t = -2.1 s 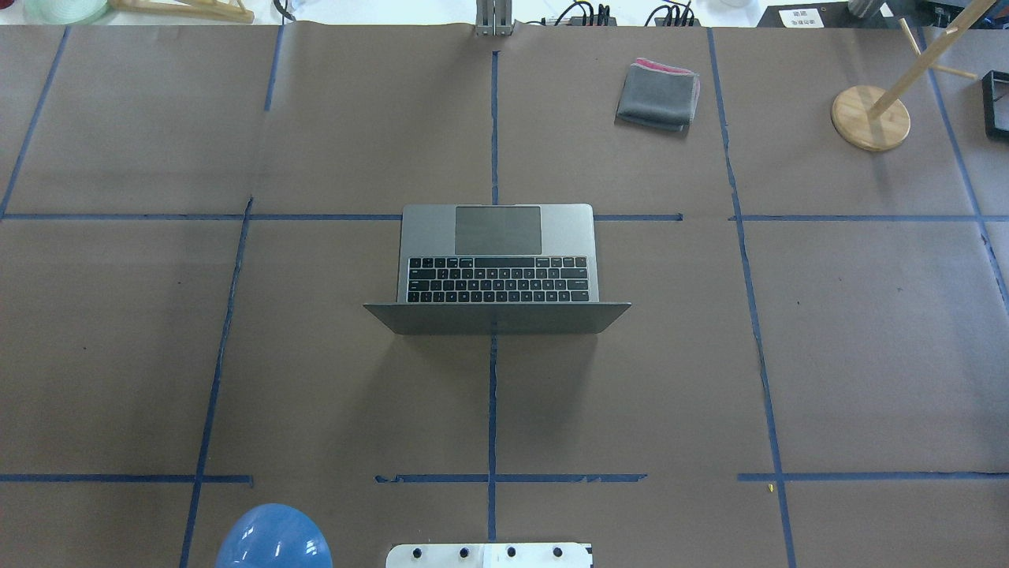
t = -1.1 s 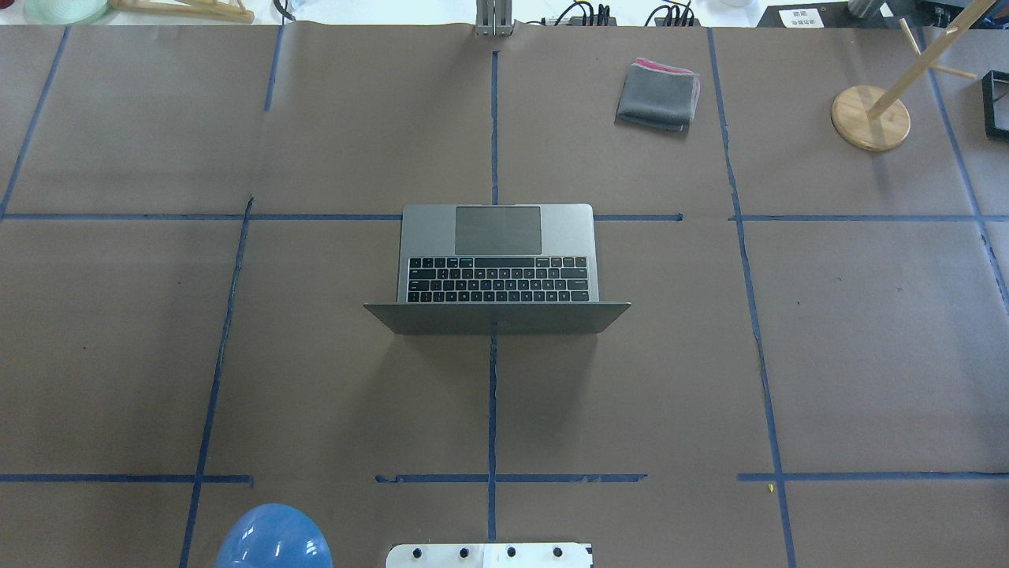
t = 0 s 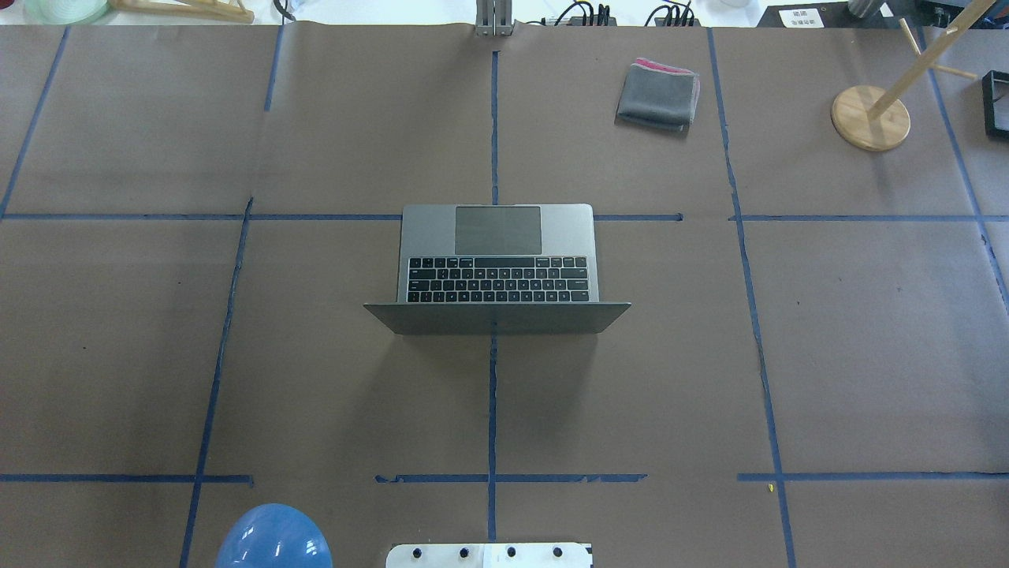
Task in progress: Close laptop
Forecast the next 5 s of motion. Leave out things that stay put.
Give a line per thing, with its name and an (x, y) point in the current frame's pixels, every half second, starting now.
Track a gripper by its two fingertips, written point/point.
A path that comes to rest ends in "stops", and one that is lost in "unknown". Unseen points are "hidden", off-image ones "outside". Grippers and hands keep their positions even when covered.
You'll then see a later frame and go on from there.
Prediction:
robot's left gripper: outside outside outside outside (124, 234)/(208, 216) (268, 315)/(354, 296) (337, 359)/(410, 346) (403, 378)/(407, 377) (423, 378)/(424, 378) (427, 367)/(428, 366) (437, 355)/(438, 355)
robot's right gripper: outside outside outside outside outside (946, 198)/(1005, 208) (770, 226)/(828, 247) (671, 302)/(719, 316) (619, 371)/(619, 371) (568, 375)/(568, 375) (566, 354)/(566, 354)

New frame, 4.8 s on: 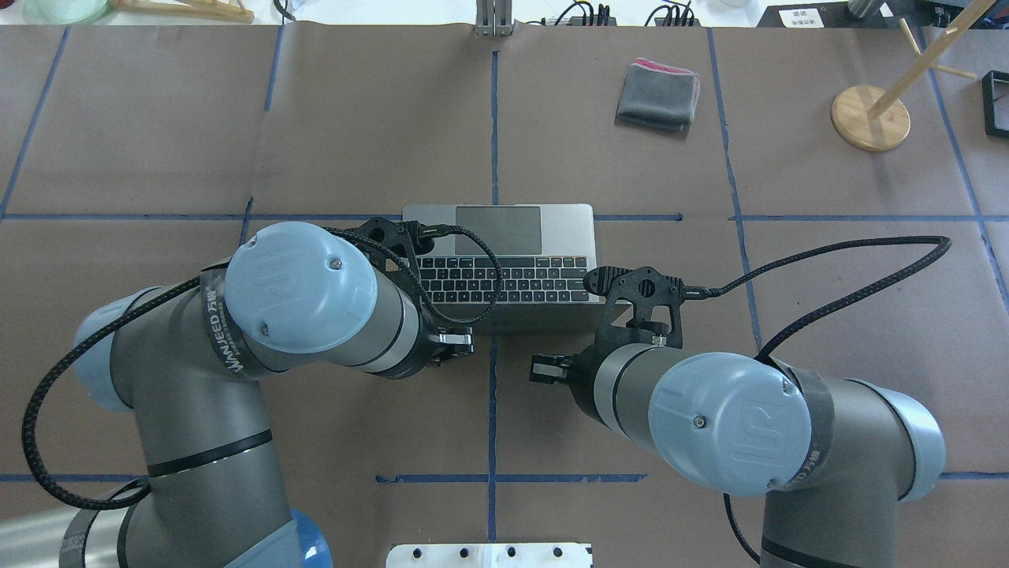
robot's left gripper: (432, 359)/(433, 359) (438, 345)/(439, 345) (433, 315)/(434, 315) (439, 265)/(440, 265) (431, 245)/(432, 245) (429, 236)/(430, 236) (433, 225)/(434, 225) (433, 225)/(434, 225) (429, 222)/(431, 222) (362, 172)/(411, 160) (275, 163)/(334, 151)
robot's right gripper: (566, 367)/(566, 367) (566, 318)/(566, 318) (567, 276)/(567, 276) (576, 256)/(576, 256) (565, 233)/(565, 233) (565, 210)/(565, 210) (570, 201)/(570, 201) (582, 186)/(582, 186) (604, 172)/(605, 172) (687, 168)/(737, 175) (772, 182)/(836, 183)

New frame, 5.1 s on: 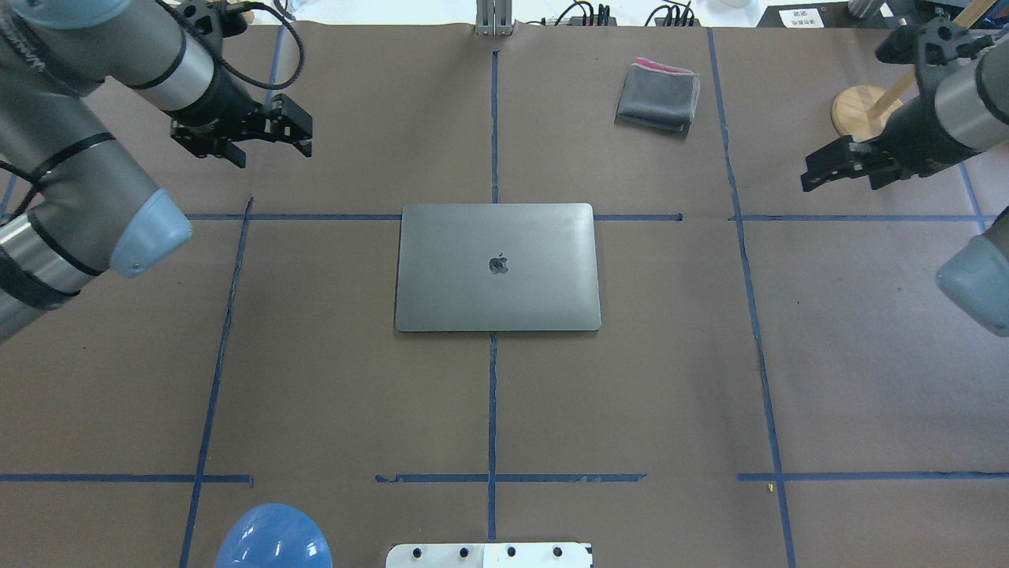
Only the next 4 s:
robot's left gripper: (249, 163)/(310, 153) (49, 158)/(117, 162) outside outside stops
robot's right gripper: (802, 185)/(865, 183) (983, 205)/outside outside outside outside outside stops

